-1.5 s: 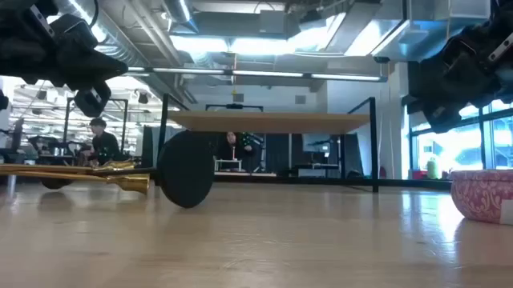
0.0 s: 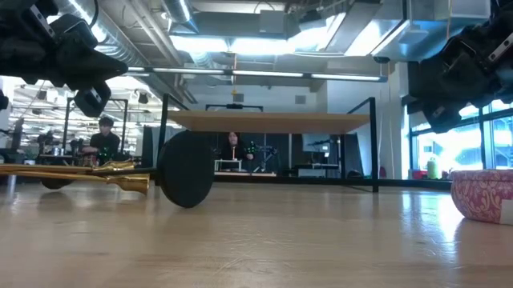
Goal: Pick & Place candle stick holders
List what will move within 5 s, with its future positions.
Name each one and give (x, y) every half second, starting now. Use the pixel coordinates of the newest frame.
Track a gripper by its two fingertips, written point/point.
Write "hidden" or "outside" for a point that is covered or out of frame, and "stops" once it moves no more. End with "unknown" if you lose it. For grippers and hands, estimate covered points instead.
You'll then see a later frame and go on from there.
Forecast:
robot's left gripper: (126, 70)/(126, 70) (126, 70)/(126, 70) (126, 70)/(126, 70) (126, 70)/(126, 70) (126, 70)/(126, 70) (126, 70)/(126, 70) (126, 70)/(126, 70) (126, 70)/(126, 70) (126, 70)/(126, 70) (126, 70)/(126, 70) (142, 47)/(142, 47)

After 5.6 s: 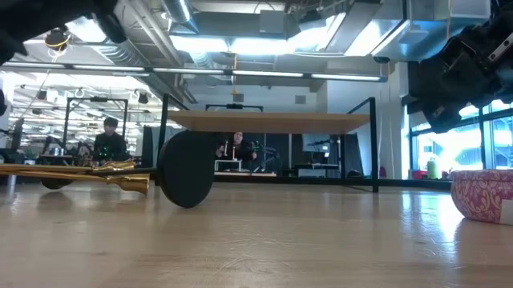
robot's left gripper: outside outside outside (249, 13)/(249, 13) (241, 28)/(241, 28) (241, 20)/(241, 20) stops
robot's right gripper: (411, 91)/(411, 91) (411, 91)/(411, 91) (439, 78)/(439, 78) stops

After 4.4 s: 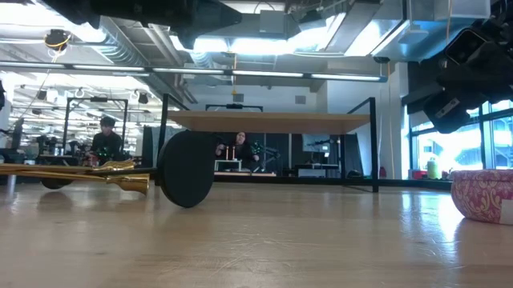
pink patterned candle tin: (503, 197) (503, 197) (503, 197) (503, 197) (503, 197) (503, 197) (503, 197) (503, 197) (461, 194) stops
robot's left gripper: (241, 18)/(241, 18) (241, 18)/(241, 18) outside outside outside outside stops
robot's right gripper: (439, 79)/(439, 79) (439, 79)/(439, 79) (439, 79)/(439, 79) (405, 75)/(405, 75) (403, 21)/(403, 21) (422, 3)/(406, 21) (461, 57)/(423, 86) outside/(479, 168) outside/(459, 141) (504, 165)/(431, 160) (493, 170)/(415, 163)

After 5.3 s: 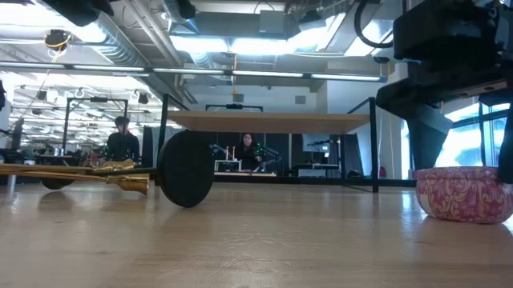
pink patterned candle tin: (465, 194) (463, 194) (457, 194) (455, 194) (454, 194) (443, 194) (422, 192) (421, 192) (419, 192) (386, 148) (350, 78)
robot's right gripper: (505, 181)/(421, 175) (504, 188)/(420, 185) (497, 190)/(415, 188) (496, 196)/(412, 195) (495, 198)/(411, 196) (476, 202)/(402, 195) (454, 233)/(393, 218) (446, 227)/(389, 213) (436, 219)/(386, 208) (399, 167)/(368, 164) (355, 94)/(338, 95)

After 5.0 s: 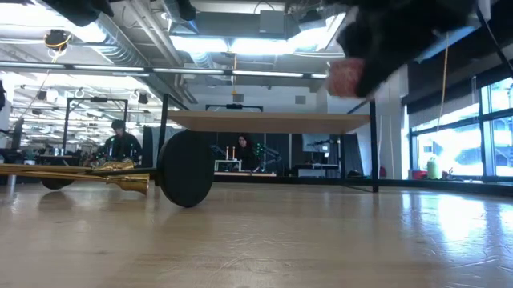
pink patterned candle tin: (350, 78) (339, 73) (328, 69) (328, 90) (325, 106) (319, 106) (323, 107) stops
robot's right gripper: (355, 94)/(338, 95) (314, 68)/(312, 63) (315, 71)/(322, 71) (319, 97)/(327, 101) (315, 114)/(326, 117) (309, 113)/(321, 116) (312, 115)/(325, 118) stops

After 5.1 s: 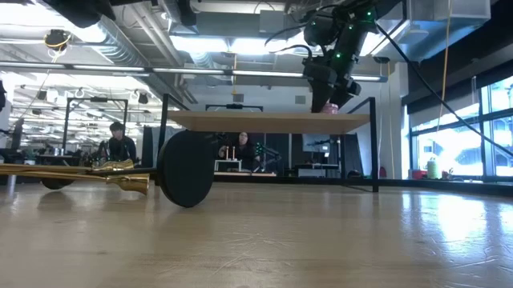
robot's left gripper: outside outside outside outside outside outside outside outside (203, 42)/(203, 42) (106, 41)/(106, 41) (59, 92)/(59, 91)
robot's right gripper: (312, 116)/(326, 119) (310, 115)/(323, 117) (306, 101)/(320, 106) (286, 60)/(298, 72) (317, 12)/(310, 45) (391, 40)/(359, 64) (421, 101)/(369, 123) (415, 121)/(358, 136) (419, 123)/(352, 141) (382, 78)/(331, 89) (390, 76)/(355, 80)

